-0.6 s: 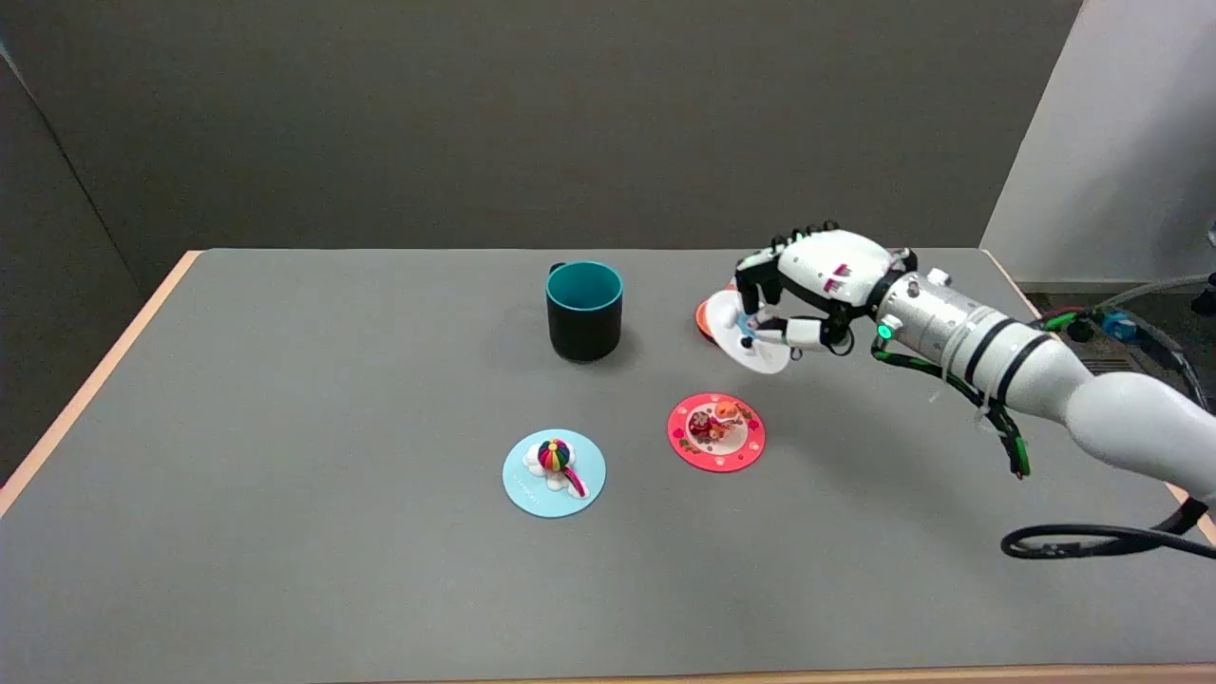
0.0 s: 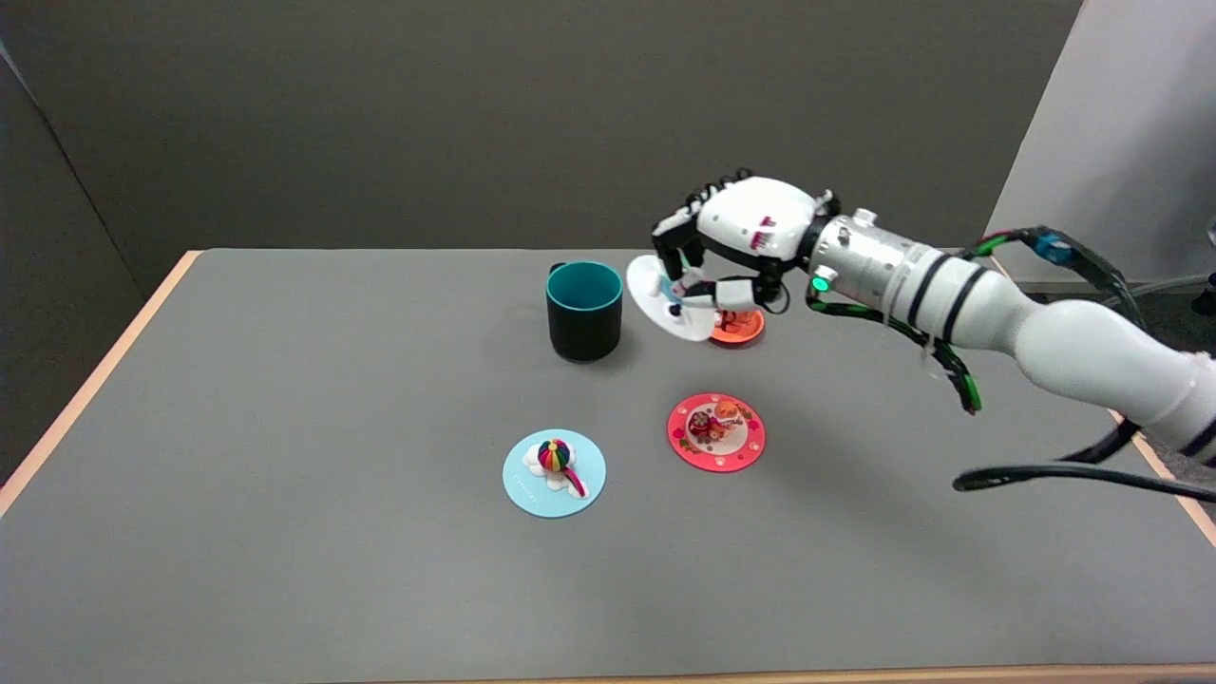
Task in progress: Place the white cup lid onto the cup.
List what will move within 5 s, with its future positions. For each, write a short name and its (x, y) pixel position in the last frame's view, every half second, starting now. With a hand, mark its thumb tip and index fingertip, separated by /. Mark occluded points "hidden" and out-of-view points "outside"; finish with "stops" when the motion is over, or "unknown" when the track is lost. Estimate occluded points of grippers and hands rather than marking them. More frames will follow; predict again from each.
white cup lid: (671, 298) (634, 278) (596, 259) (585, 256) (581, 259) (583, 260) (589, 266) (587, 276) stops
white robot hand: (684, 295)/(675, 277) (645, 275)/(636, 258) (606, 255)/(597, 238) (593, 252)/(582, 236) (587, 253)/(575, 238) (588, 254)/(576, 241) (594, 258)/(580, 247) (591, 268)/(578, 257) stops

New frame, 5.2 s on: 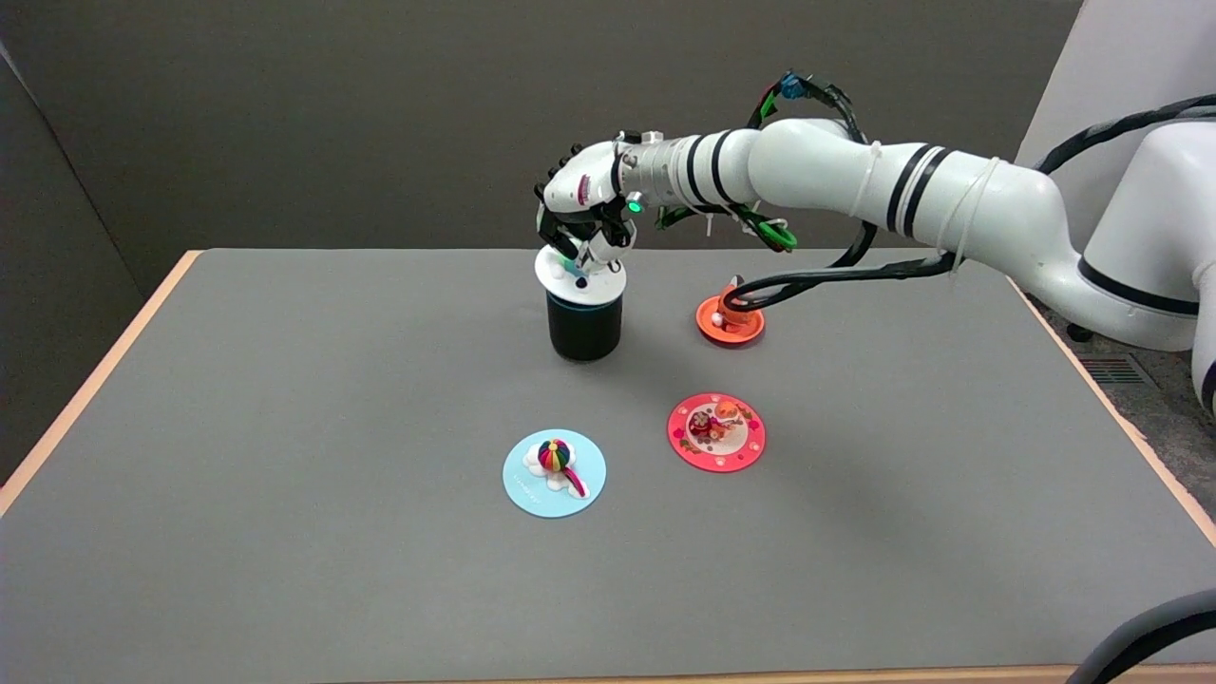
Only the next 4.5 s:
white robot hand: (585, 262)/(572, 253) (590, 270)/(576, 260) (594, 276)/(579, 266) (592, 278)/(574, 267) (584, 279)/(560, 264) (573, 263)/(545, 242) (582, 241)/(555, 211) (652, 237)/(631, 197) (758, 243)/(745, 200) (841, 254)/(833, 211)

